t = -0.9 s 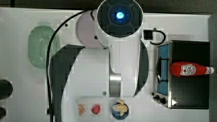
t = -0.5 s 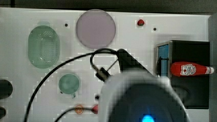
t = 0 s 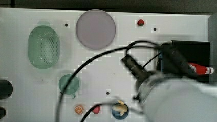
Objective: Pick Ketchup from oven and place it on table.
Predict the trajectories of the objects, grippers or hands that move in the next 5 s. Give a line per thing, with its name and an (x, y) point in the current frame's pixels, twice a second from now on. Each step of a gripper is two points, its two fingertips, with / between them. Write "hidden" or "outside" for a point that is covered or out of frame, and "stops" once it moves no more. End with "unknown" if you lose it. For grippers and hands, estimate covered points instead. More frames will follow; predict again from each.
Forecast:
red ketchup bottle: (191, 69) (191, 69) (191, 69) (191, 69) (191, 66) (192, 62) (192, 58) (168, 44) hidden hidden hidden
gripper: (152, 86)/(132, 63) (185, 79)/(177, 59) (203, 79)/(199, 60) (198, 76)/(198, 58) (189, 74)/(189, 59) (191, 74)/(191, 60) (197, 70)/(192, 57) (170, 50)/(158, 38) (123, 51)/(110, 46) (117, 63)/(106, 58) (121, 70)/(111, 65)

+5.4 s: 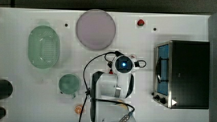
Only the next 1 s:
gripper: (124, 74)/(114, 67) (123, 74)/(111, 65) (132, 58)/(116, 41)

